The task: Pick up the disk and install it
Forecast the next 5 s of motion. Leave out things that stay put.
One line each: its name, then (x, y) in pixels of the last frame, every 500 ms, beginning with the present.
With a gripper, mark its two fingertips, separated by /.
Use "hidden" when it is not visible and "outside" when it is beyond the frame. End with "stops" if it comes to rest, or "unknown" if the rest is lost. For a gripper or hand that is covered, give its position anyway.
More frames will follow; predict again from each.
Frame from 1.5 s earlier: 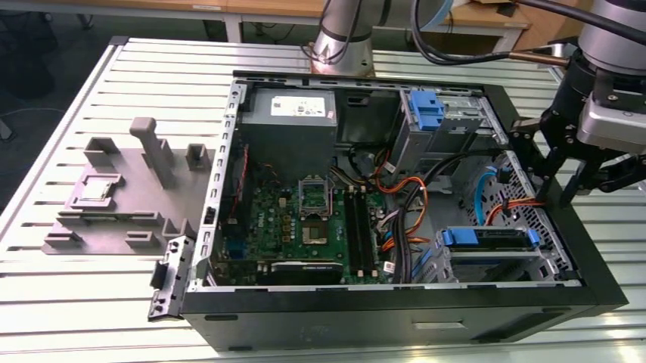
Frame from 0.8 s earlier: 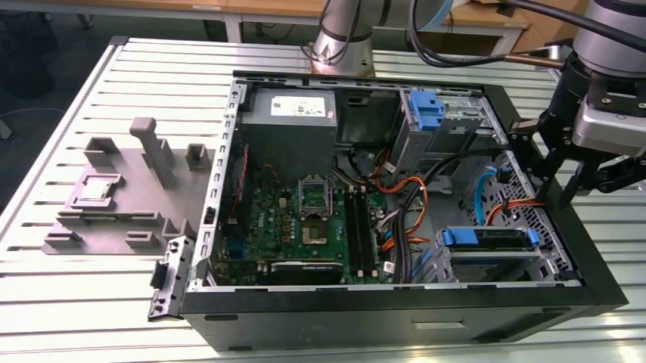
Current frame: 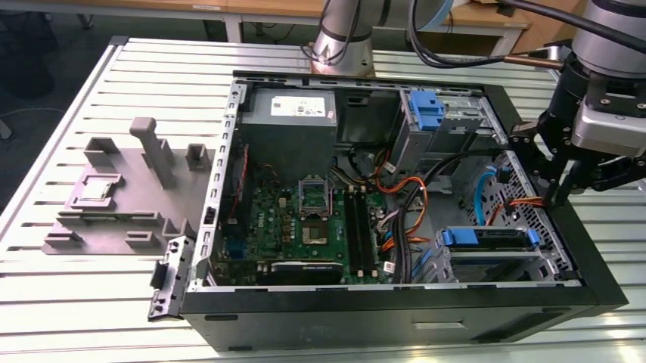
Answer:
gripper: (550, 200)/(557, 202) (552, 199)/(559, 201) (552, 199)/(559, 201) (547, 200)/(554, 202) (546, 202)/(553, 204) (545, 205)/(552, 207) (544, 207)/(551, 210) (543, 210)/(549, 213) (541, 212)/(547, 215) stops

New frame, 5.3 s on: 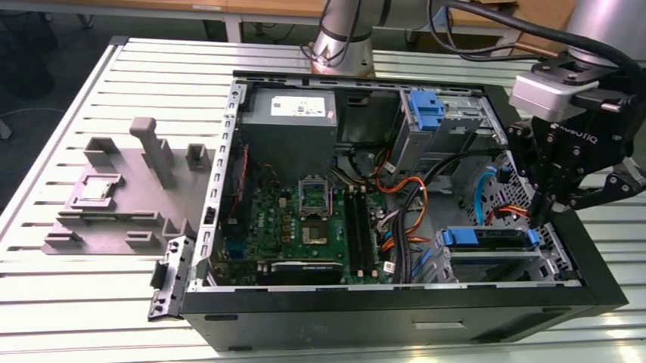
gripper: (537, 216)/(543, 219) (537, 216)/(543, 219) (537, 216)/(542, 219) (533, 216)/(539, 220) (531, 217)/(536, 221) (529, 218)/(533, 222) stops

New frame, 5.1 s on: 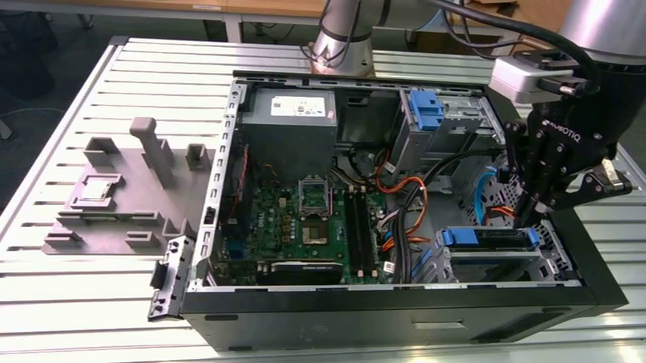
gripper: (524, 216)/(529, 221) (523, 216)/(527, 220) (521, 214)/(524, 218) (519, 211)/(523, 215) (520, 210)/(523, 215) (517, 206)/(520, 210) (516, 205)/(519, 210) (516, 206)/(520, 210) (517, 207)/(521, 212) (518, 210)/(522, 214) (519, 212)/(522, 217)

